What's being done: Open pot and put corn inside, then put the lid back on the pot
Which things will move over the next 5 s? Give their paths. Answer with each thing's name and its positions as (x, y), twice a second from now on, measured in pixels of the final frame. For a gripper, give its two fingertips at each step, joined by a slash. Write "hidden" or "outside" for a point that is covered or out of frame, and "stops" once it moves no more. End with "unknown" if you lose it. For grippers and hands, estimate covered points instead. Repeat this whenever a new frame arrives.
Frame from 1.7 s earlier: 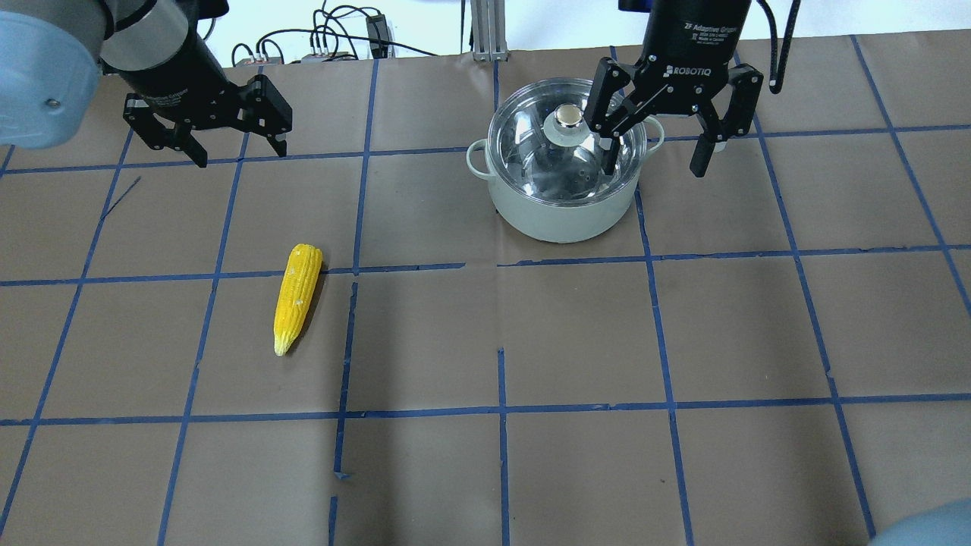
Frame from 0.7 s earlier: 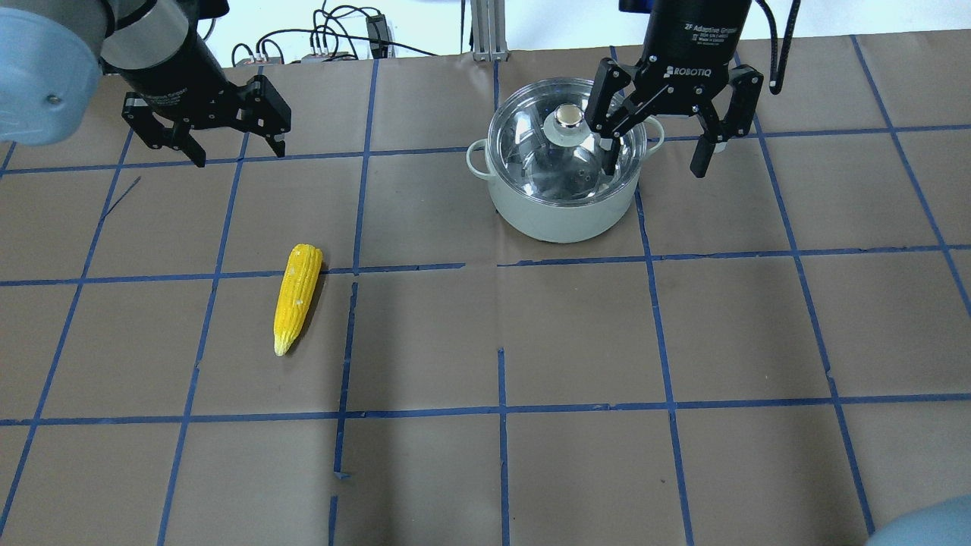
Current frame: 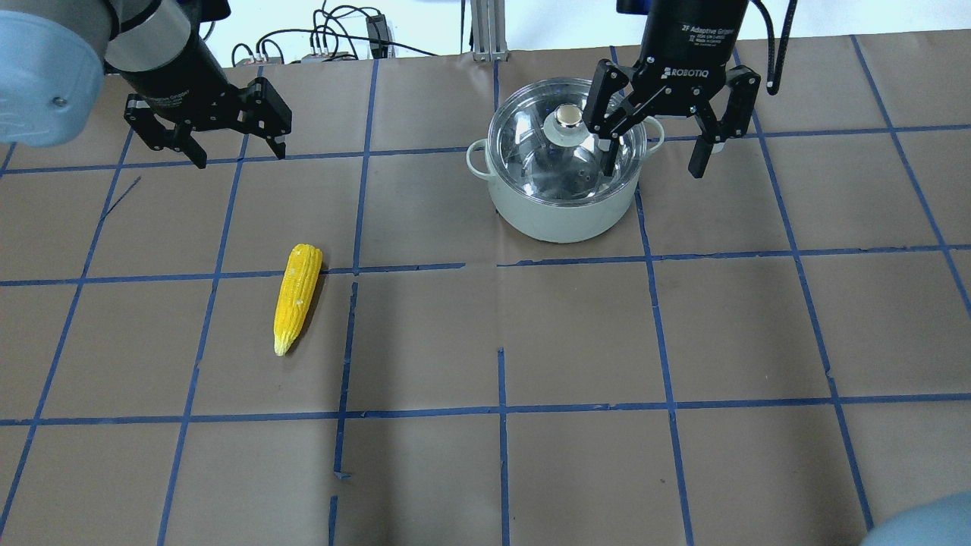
robot's left gripper: (207, 162)/(280, 153) (209, 164)/(281, 155) (208, 166)/(281, 157) (208, 166)/(281, 157) (209, 166)/(281, 157) (209, 167)/(281, 157) (208, 172)/(279, 165) (229, 199)/(293, 195) (233, 233)/(292, 234) (247, 253)/(302, 257) (262, 265)/(314, 269)
robot's right gripper: (607, 175)/(688, 177) (626, 132)/(705, 125) (620, 84)/(696, 76) (593, 96)/(661, 88) (565, 106)/(623, 98) (553, 89)/(609, 82) (545, 99)/(598, 91) (542, 119)/(594, 110) (543, 126)/(593, 118) (551, 127)/(583, 122) (553, 118)/(583, 114)

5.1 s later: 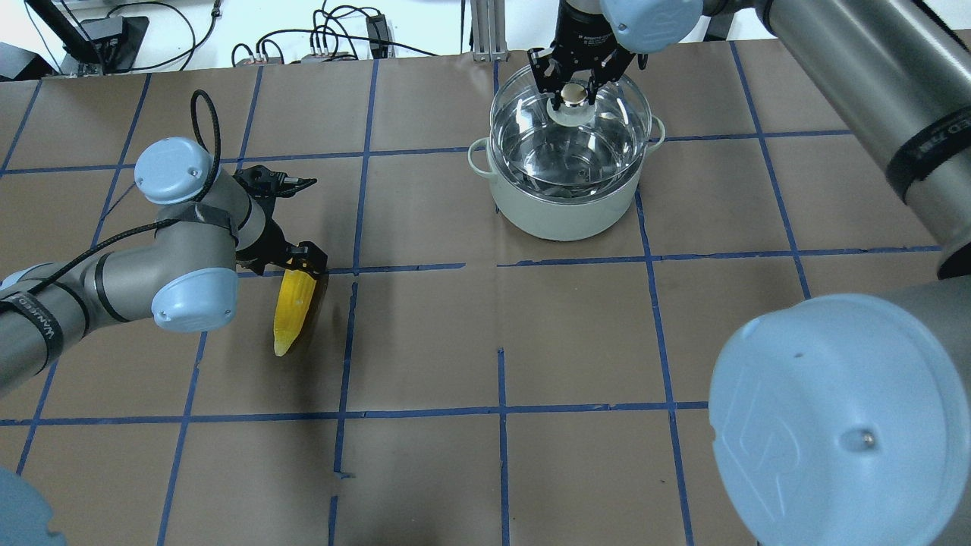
yellow corn cob: (297, 297) (297, 297) (297, 297) (294, 294) (277, 280) (281, 239) (329, 197) (394, 147) (480, 113) (524, 116) (536, 126)
glass pot lid: (570, 123) (629, 103) (687, 83) (740, 78) (768, 77) (772, 74) (772, 73) (798, 72) (822, 70) stops
robot's left gripper: (264, 269)/(315, 273) (266, 278)/(317, 282) (268, 283)/(320, 286) (275, 283)/(314, 285) (271, 266)/(285, 267) (261, 224)/(277, 223) (318, 177)/(335, 174) (382, 133)/(398, 127) (473, 95)/(487, 87) (520, 107)/(533, 99) (521, 117)/(539, 107)
robot's right gripper: (554, 108)/(585, 103) (577, 64)/(610, 59) (660, 47)/(697, 43) (731, 50)/(773, 47) (751, 42)/(797, 37) (754, 38)/(800, 34) (754, 37)/(800, 33) (778, 36)/(824, 34) (812, 36)/(858, 35) stops

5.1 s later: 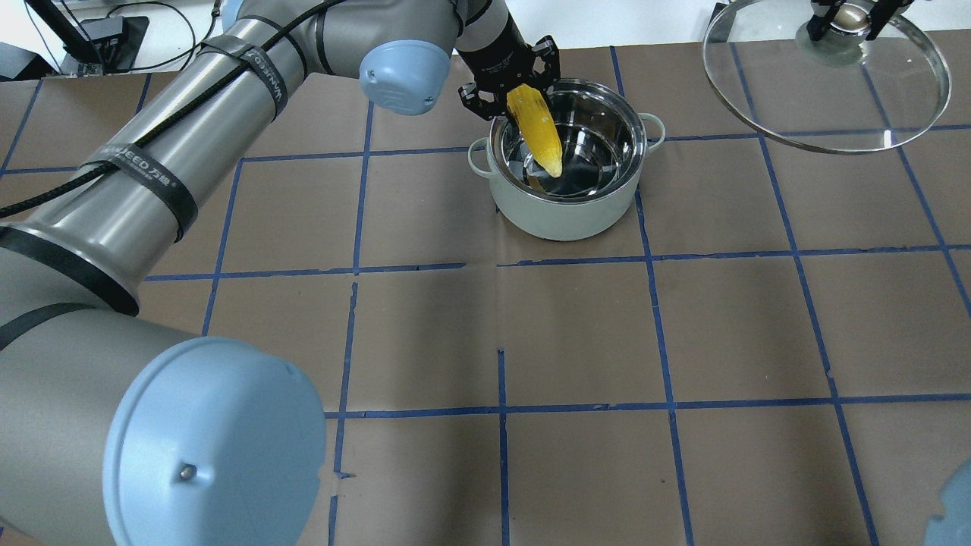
yellow corn cob: (536, 127) (579, 155) stops
glass pot lid: (827, 70) (817, 67) (781, 70) (663, 107) (608, 130) (594, 136) (581, 137) (576, 138) stops
robot's left gripper: (514, 120)/(545, 103) (476, 110)/(529, 84) (370, 89)/(428, 71) (256, 100)/(327, 91) (233, 165)/(305, 157) (210, 189)/(283, 179) (204, 180)/(277, 170) (208, 180)/(280, 171) (214, 177)/(284, 167) stops
robot's right gripper: (811, 35)/(859, 35) (807, 32)/(853, 32) (745, 41)/(788, 38) (649, 80)/(686, 76) (594, 110)/(626, 104) (576, 118)/(608, 111) (563, 121)/(593, 114) (560, 122)/(590, 115) (558, 123)/(587, 116) (557, 124)/(587, 117) (547, 112)/(603, 99)

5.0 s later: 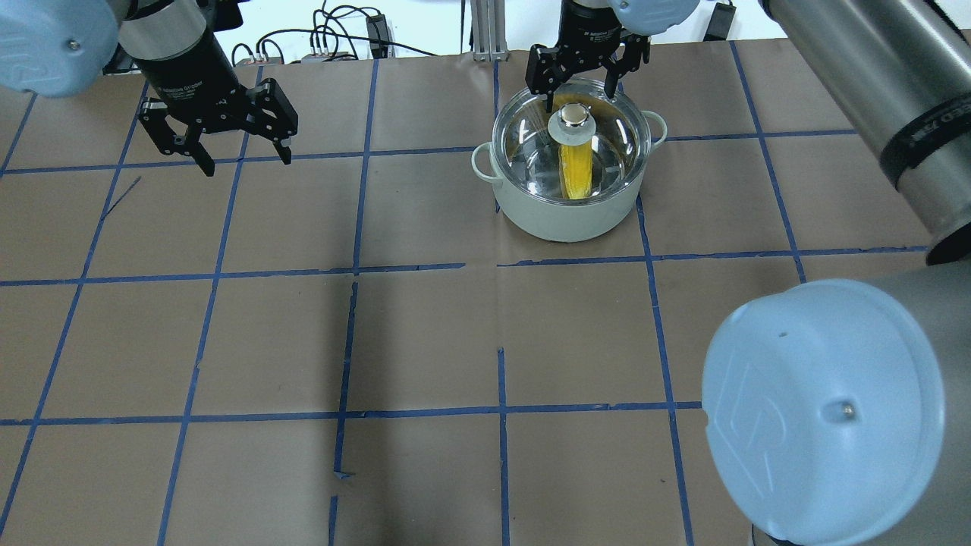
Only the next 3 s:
robot's right gripper: (547, 112)/(603, 99) (589, 57)/(651, 45) (642, 37)/(713, 26) (658, 86)/(734, 74) (658, 111)/(734, 98) (658, 113)/(735, 99) (655, 120)/(731, 107)

